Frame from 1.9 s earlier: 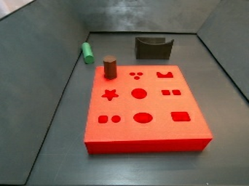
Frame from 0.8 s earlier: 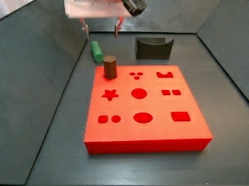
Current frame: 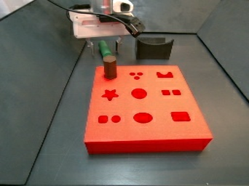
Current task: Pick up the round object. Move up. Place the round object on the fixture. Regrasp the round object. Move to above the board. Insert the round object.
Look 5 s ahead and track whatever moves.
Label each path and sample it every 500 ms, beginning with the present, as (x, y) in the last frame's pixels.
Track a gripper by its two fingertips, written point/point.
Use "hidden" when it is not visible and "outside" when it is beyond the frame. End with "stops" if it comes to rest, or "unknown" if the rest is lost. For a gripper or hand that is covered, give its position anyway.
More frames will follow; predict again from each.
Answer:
green cylinder peg: (105, 51) (107, 51) (106, 51) (107, 49) (107, 39) (106, 23) (105, 8) (109, 0) hidden hidden hidden
gripper: (116, 52)/(95, 54) (111, 53)/(102, 54) (111, 53)/(102, 54) (112, 53)/(102, 54) (112, 42)/(102, 44) (112, 30)/(102, 31) (111, 12)/(100, 13) outside outside outside outside

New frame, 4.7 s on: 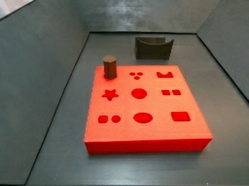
green cylinder peg: hidden hidden hidden (154, 9) (153, 28) (154, 39) (153, 40) stops
gripper: outside (150, 1)/(138, 1) (157, 2)/(146, 2) (160, 15)/(149, 15) (158, 34)/(148, 34) (159, 43)/(149, 43) (166, 39)/(144, 39) (170, 22)/(146, 22) (174, 11)/(148, 10) (179, 2)/outside (178, 2)/outside

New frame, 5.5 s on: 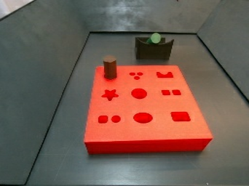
green cylinder peg: (153, 41) (153, 41) (153, 41) (153, 41) (153, 41) (153, 41) (154, 41) (155, 34) (156, 17) (155, 3) hidden
gripper: (176, 1)/outside outside outside outside (167, 16)/(142, 15) (164, 31)/(141, 31) (164, 42)/(142, 42) (160, 34)/(150, 34) (163, 17)/(152, 16) outside outside

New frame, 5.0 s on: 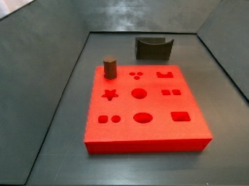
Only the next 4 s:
green cylinder peg: hidden hidden hidden hidden (125, 0) (127, 3) (135, 9) (140, 33) (144, 61)
gripper: outside outside outside outside outside outside outside (159, 31)/(137, 30) (155, 60)/(136, 60)

